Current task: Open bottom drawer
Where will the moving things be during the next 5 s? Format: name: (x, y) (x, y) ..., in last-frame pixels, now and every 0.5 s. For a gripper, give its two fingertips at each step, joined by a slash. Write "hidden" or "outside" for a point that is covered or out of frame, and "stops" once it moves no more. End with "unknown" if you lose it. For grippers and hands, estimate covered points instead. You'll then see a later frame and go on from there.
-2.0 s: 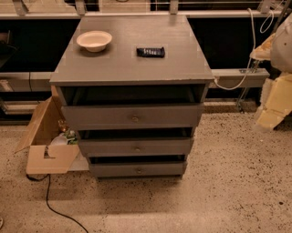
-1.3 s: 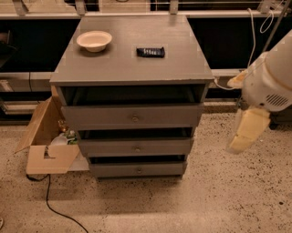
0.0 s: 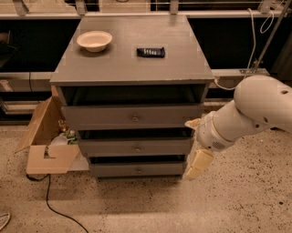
robot gripper with yellow fingers: (185, 124)/(186, 178) (165, 139)/(168, 189) (159, 148)/(162, 193) (160, 152)/(162, 195) (161, 157)/(163, 196) (163, 159)/(166, 196) (166, 162)/(169, 196) (162, 162)/(166, 194) (161, 160)/(165, 192) (161, 158)/(165, 189) (160, 158)/(164, 188)

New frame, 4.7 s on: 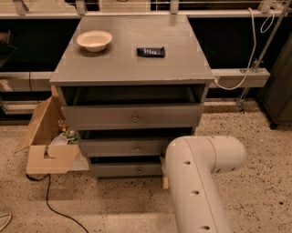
grey wooden drawer: (138, 167) (138, 167) (138, 167) (138, 168) (138, 170) (138, 173) (138, 175) (138, 178) stops
robot gripper with yellow fingers: (161, 157)/(164, 188) (160, 158)/(164, 188) (159, 159)/(162, 185) (157, 162)/(158, 177) (156, 166)/(157, 177) (155, 170)/(156, 180) (155, 175)/(156, 182) (155, 181)/(158, 190) (155, 180)/(159, 195) (155, 175)/(162, 201) (156, 175)/(165, 207)

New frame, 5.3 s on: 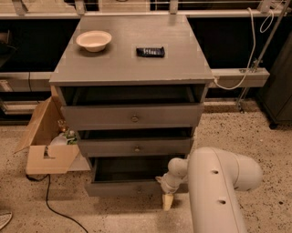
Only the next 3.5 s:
grey wooden drawer: (138, 177) (138, 179) (138, 181) (138, 186) (138, 188) stops
robot gripper with yellow fingers: (156, 178)/(166, 209) (156, 181)/(163, 205) (157, 184)/(160, 202) (158, 195)/(161, 208) (159, 198)/(162, 210) (160, 199)/(162, 211) (161, 200)/(164, 214) (166, 193)/(175, 221)

